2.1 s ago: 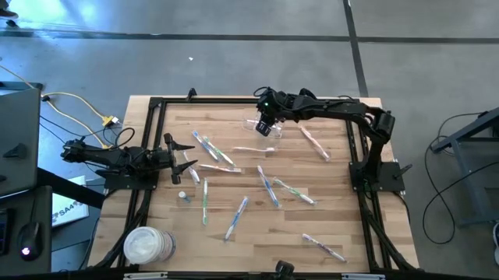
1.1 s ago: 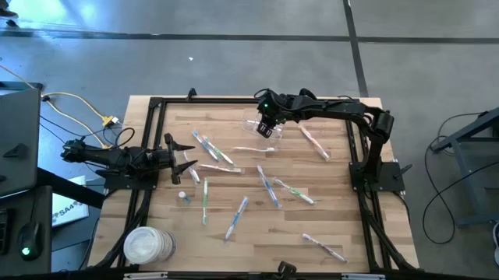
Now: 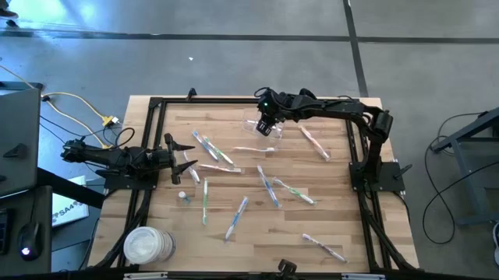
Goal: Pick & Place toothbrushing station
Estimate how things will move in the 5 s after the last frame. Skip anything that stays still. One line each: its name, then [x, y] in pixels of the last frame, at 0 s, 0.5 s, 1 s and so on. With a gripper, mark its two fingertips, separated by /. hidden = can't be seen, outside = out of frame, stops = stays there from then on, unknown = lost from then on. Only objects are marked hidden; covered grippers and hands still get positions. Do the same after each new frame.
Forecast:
robot's left gripper: [195, 148]/[198, 161] [195, 148]/[198, 161] [195, 148]/[198, 161] [195, 148]/[198, 161] [195, 148]/[198, 161] [195, 148]/[198, 161] [195, 148]/[198, 161] [195, 148]/[198, 161] [195, 149]/[198, 161] [193, 144]/[196, 157] [210, 153]/[211, 166]
robot's right gripper: [264, 118]/[267, 115] [263, 118]/[266, 115] [266, 118]/[268, 114] [267, 119]/[269, 116] [266, 119]/[269, 116] [265, 121]/[268, 117] [265, 121]/[268, 117] [261, 119]/[264, 113] [279, 148]/[282, 142] [294, 151]/[297, 145] [299, 152]/[303, 146]

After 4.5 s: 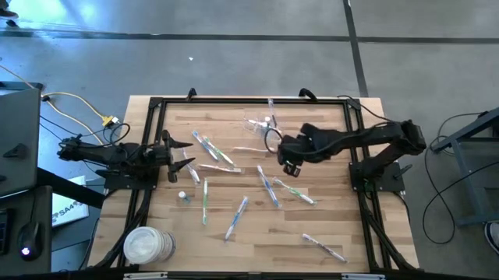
wrapped pink toothbrush: [221, 168] [221, 168] [221, 168] [221, 168] [221, 168] [221, 168] [220, 169] hidden hidden [239, 158] [243, 144]
robot's left gripper: [193, 144]/[196, 157] [210, 153]/[211, 166] [219, 164]/[220, 175] [222, 163]/[223, 174] [225, 162]/[225, 173] [226, 165]/[226, 176] [225, 166]/[225, 177] [223, 171]/[223, 172] [223, 168]/[223, 168] [227, 166]/[227, 167] [242, 143]/[242, 143]
robot's right gripper: [294, 151]/[297, 145] [299, 152]/[303, 146] [291, 166]/[292, 159] stops

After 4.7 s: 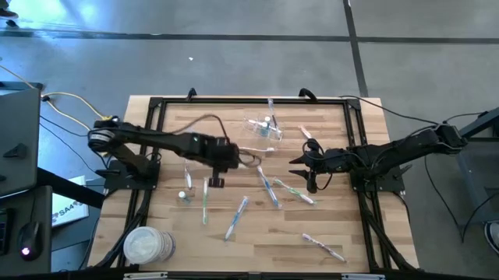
wrapped pink toothbrush: [239, 158] [245, 136] [251, 113] [254, 103] [254, 101] [255, 99] [256, 100] [256, 102] [256, 105] [260, 110] [260, 110]
robot's left gripper: [230, 163]/[230, 163] [250, 131]/[250, 131] [253, 108]/[253, 108] [250, 92]/[250, 92] [254, 93]/[254, 93] [256, 95]/[256, 95] [258, 97]/[258, 97] [257, 101]/[257, 101] [256, 102]/[257, 104] [257, 103]/[259, 106] [260, 102]/[262, 106]

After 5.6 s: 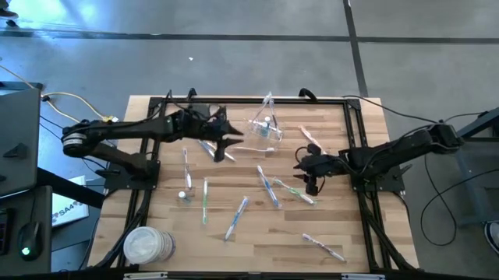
wrapped green toothbrush: [295, 191] [295, 191] [295, 191] [294, 190] [295, 186] [296, 181] [292, 165] [292, 146] [283, 128] [279, 113] [278, 110]
robot's left gripper: [243, 135]/[243, 141] [242, 146]/[242, 152] [242, 143]/[242, 149] [241, 144]/[241, 150] [239, 146]/[239, 152] stops
robot's right gripper: [294, 176]/[294, 169] [292, 187]/[292, 180] [292, 191]/[292, 184] [290, 192]/[291, 182] [288, 186]/[289, 182] [290, 181]/[290, 181] [288, 159]/[288, 159] [288, 142]/[288, 142] [284, 122]/[284, 122] [278, 106]/[278, 106] [276, 108]/[276, 108]

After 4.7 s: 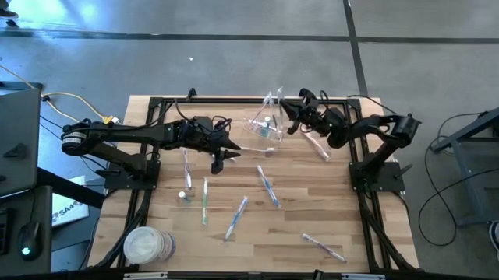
wrapped green toothbrush: [281, 107] [276, 113] [274, 116] [273, 118] [272, 121] stops
robot's left gripper: [241, 148]/[241, 154] [241, 148]/[241, 154] [241, 148]/[241, 154] [240, 149]/[240, 154] [240, 149]/[240, 155] [239, 149]/[239, 155] [238, 150]/[238, 156] [230, 158]/[230, 163] [220, 181]/[219, 186] [207, 194]/[205, 199] [185, 190]/[184, 196]
robot's right gripper: [280, 102]/[280, 102] [275, 109]/[275, 109] [273, 112]/[273, 112] [273, 116]/[273, 116] [272, 122]/[272, 122] [272, 123]/[273, 121] [274, 123]/[277, 116] [282, 143]/[281, 134] [281, 150]/[280, 141] stops

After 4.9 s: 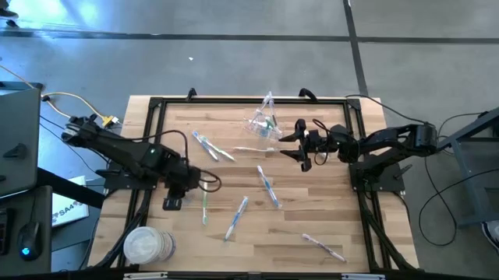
robot's left gripper: [185, 190]/[185, 195] [185, 194]/[184, 200] [185, 188]/[184, 199] [187, 183]/[186, 199] [179, 179]/[180, 194] [181, 182]/[180, 197] stops

